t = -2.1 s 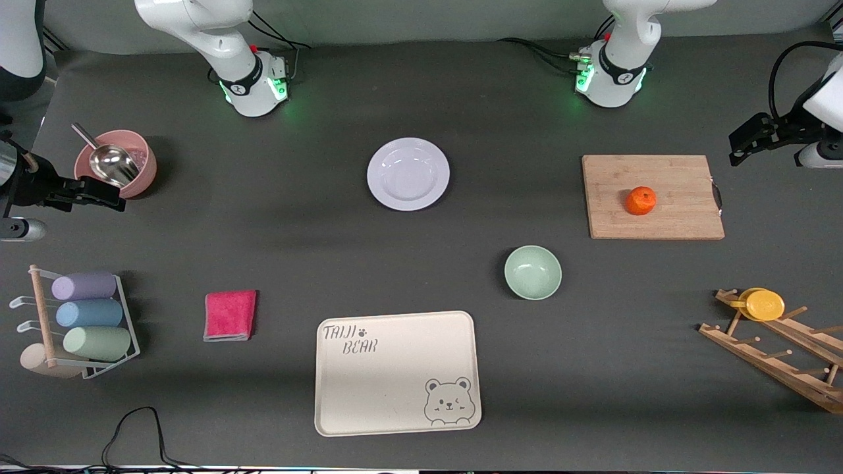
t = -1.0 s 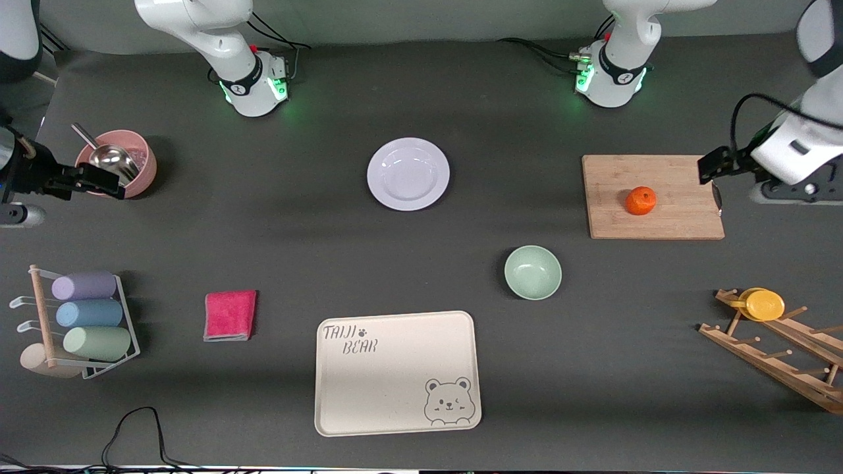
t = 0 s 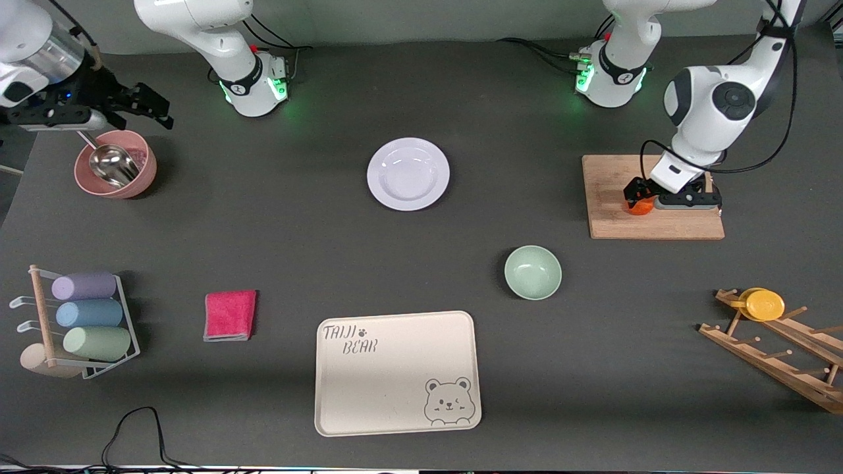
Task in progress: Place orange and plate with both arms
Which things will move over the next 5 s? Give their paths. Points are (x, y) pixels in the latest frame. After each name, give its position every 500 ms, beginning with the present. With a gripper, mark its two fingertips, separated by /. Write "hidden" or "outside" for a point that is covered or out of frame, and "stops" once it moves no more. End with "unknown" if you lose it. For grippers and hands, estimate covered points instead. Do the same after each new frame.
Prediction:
orange: (640, 200) (640, 200) (640, 200) (640, 200) (644, 192) (656, 168) (642, 150) (578, 138) (507, 136) (460, 144) (430, 154)
robot's left gripper: (632, 205)/(668, 205) (623, 207)/(657, 206) (623, 206)/(656, 205) (627, 205)/(650, 205) (632, 203)/(656, 202) (642, 175)/(668, 173) (633, 156)/(662, 155) (561, 141)/(590, 137) (481, 143)/(508, 135) (446, 153)/(470, 144) (419, 162)/(440, 152)
robot's right gripper: (126, 127)/(169, 126) (149, 117)/(191, 116) (184, 123)/(211, 114) (236, 138)/(254, 123) (267, 158)/(276, 142) (288, 176)/(292, 160) (301, 184)/(305, 169) (305, 187)/(309, 173) (309, 187)/(312, 177) stops

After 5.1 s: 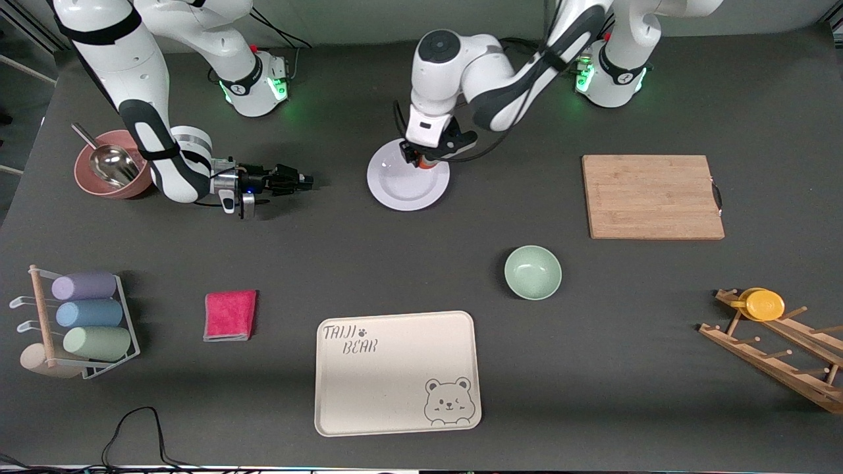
orange: (424, 155) (411, 172) (408, 177) (407, 179) (407, 179) (407, 179) (407, 179) (408, 179) (409, 188) (405, 227) (400, 273)
pale lavender plate: (408, 174) (408, 174) (408, 174) (408, 174) (408, 174) (408, 174) (408, 174) (409, 174) (410, 183) (407, 221) (403, 266)
robot's left gripper: (415, 164)/(436, 154) (398, 181)/(418, 171) (395, 187)/(419, 175) (412, 201)/(445, 189) (487, 216)/(530, 208) (579, 219)/(631, 219) (658, 172)/(713, 180) (683, 153)/(738, 159) (689, 161)/(744, 166) (698, 163)/(754, 168) (715, 165)/(773, 168)
robot's right gripper: (311, 185)/(313, 180) (315, 185)/(317, 180) (315, 186)/(317, 181) (317, 187)/(319, 182) (343, 189)/(344, 184) (364, 187)/(366, 182) (374, 186)/(376, 181) (377, 185)/(377, 184) (377, 192)/(377, 191) (365, 194)/(365, 193) (359, 245)/(359, 245)

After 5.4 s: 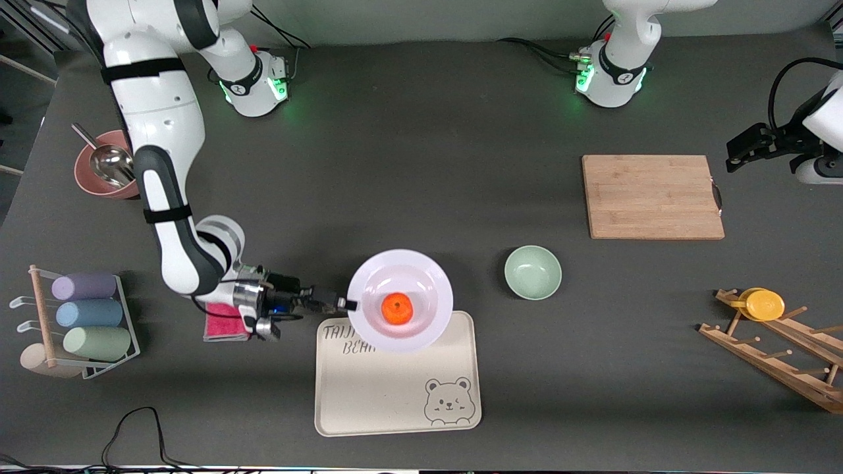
orange: (396, 308) (395, 357) stops
pale lavender plate: (400, 300) (399, 349) stops
robot's right gripper: (357, 307)/(357, 307) (353, 359)/(353, 359) (362, 359)/(362, 359) (364, 355)/(364, 355) (363, 356)/(364, 355) (360, 357)/(363, 354) (339, 360)/(345, 354) (271, 338)/(280, 326) (148, 278)/(176, 263) (96, 224)/(139, 216) (83, 215)/(130, 211)

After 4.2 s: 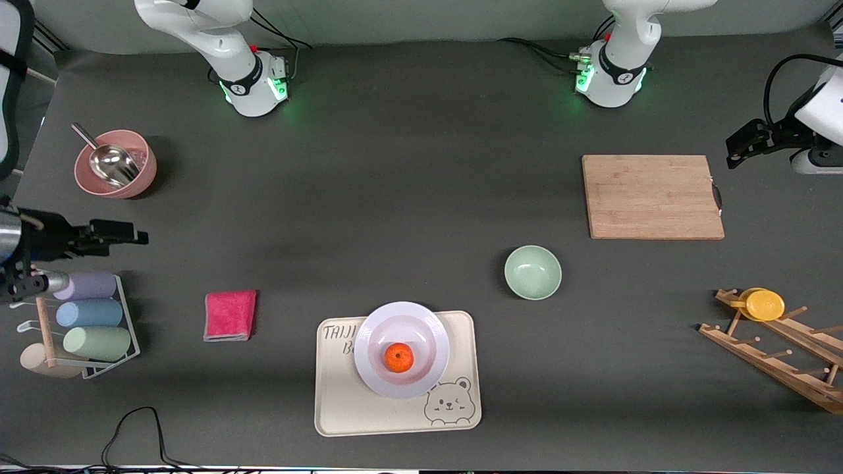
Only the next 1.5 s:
robot's right gripper: (109, 249)/(146, 238) (90, 217)/(136, 211) (86, 216)/(133, 213) (86, 220)/(133, 217)

